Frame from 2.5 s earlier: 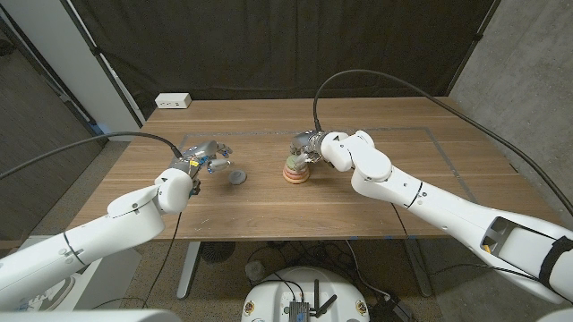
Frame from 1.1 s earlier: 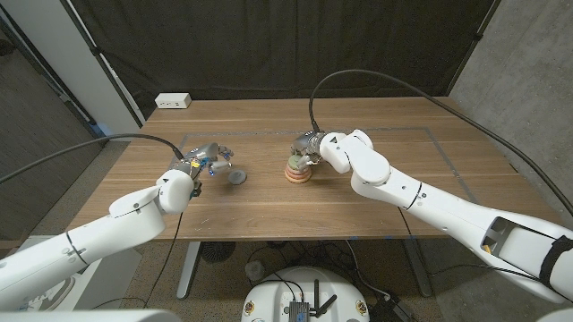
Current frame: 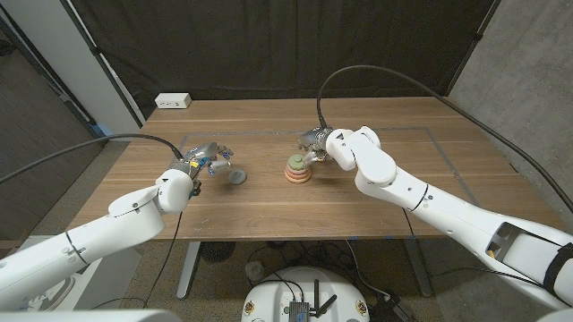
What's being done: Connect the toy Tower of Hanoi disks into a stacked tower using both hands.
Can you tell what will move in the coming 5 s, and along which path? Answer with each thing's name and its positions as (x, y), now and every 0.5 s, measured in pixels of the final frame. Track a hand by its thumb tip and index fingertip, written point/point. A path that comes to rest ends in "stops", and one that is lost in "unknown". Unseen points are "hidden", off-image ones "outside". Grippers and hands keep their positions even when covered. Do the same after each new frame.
left robot hand: (229, 164)/(228, 157) (231, 161)/(228, 154) (233, 159)/(229, 151) (235, 158)/(229, 149) (236, 157)/(230, 148) (240, 158)/(234, 148) (243, 157)/(236, 148) (244, 157)/(238, 148) (244, 158)/(239, 148) (242, 163)/(238, 149) (239, 167)/(238, 150)
right robot hand: (304, 164)/(300, 146) (311, 159)/(309, 141) (319, 156)/(318, 138) (327, 154)/(328, 135) (338, 152)/(339, 134) (346, 154)/(348, 134) (353, 156)/(355, 135) (354, 158)/(357, 137) stops

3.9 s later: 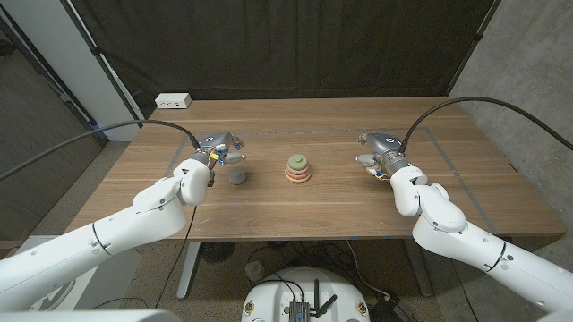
left robot hand: (244, 157)/(239, 148) (242, 162)/(238, 149) (240, 166)/(238, 150) (237, 171)/(236, 151) (235, 174)/(235, 154) (235, 176)/(235, 157) (236, 180)/(237, 161) (238, 183)/(238, 164) stops

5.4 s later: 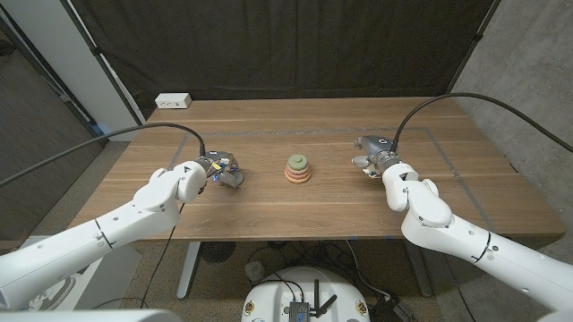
blue-gray disk: (235, 177) (234, 178) (233, 176) (231, 171) (231, 166) (232, 162) (234, 158) (237, 154) (242, 150) (250, 146) (261, 143)
left robot hand: (236, 186)/(236, 169) (235, 187)/(235, 170) (233, 185)/(234, 168) (231, 180)/(233, 163) (230, 174)/(233, 158) (231, 170)/(234, 155) (232, 166)/(236, 152) (235, 162)/(239, 148) (241, 158)/(244, 142) (249, 155)/(252, 138) (260, 153)/(263, 135)

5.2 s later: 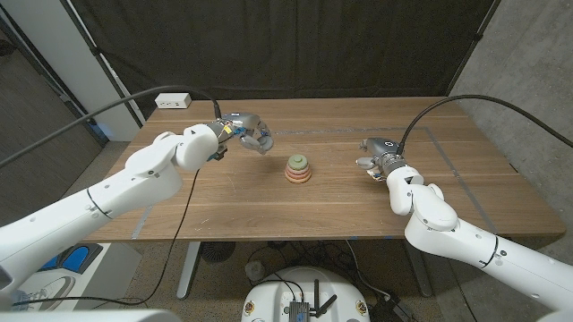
blue-gray disk: (265, 142) (273, 142) (281, 142) (288, 145) (294, 148) (297, 151) (298, 155) stops
left robot hand: (264, 152)/(267, 134) (271, 152)/(275, 134) (278, 151)/(283, 134) (285, 152)/(292, 137) (291, 155)/(297, 141) (293, 159)/(301, 144) (295, 162)/(303, 148) stops

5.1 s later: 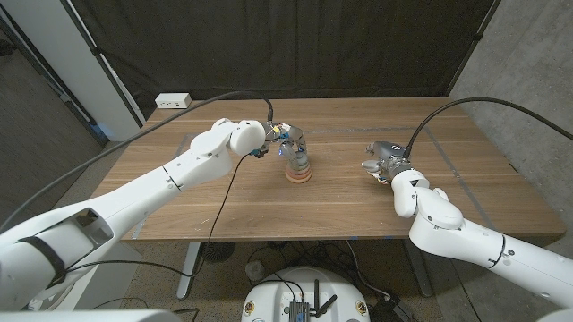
left robot hand: (295, 165)/(304, 151) (296, 166)/(304, 151) (295, 166)/(305, 150) (292, 164)/(303, 147) (287, 164)/(294, 147) (279, 163)/(283, 145) (271, 161)/(273, 144) (264, 160)/(264, 144) (258, 161)/(258, 147) (253, 162)/(253, 149) (250, 164)/(249, 150)

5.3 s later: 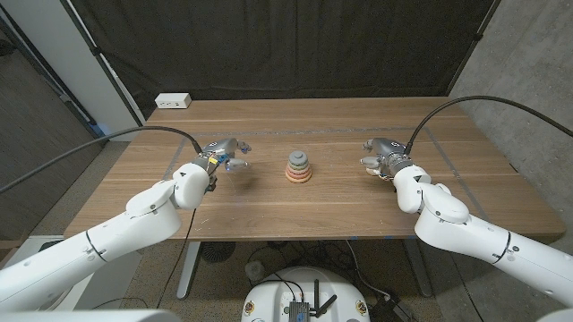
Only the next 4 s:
right robot hand: (361, 160)/(364, 145) (360, 160)/(364, 145) (360, 159)/(364, 144) (361, 159)/(365, 143) (363, 160)/(367, 144) (365, 161)/(371, 146) (366, 164)/(374, 148) (366, 166)/(375, 152) (366, 168)/(377, 155)

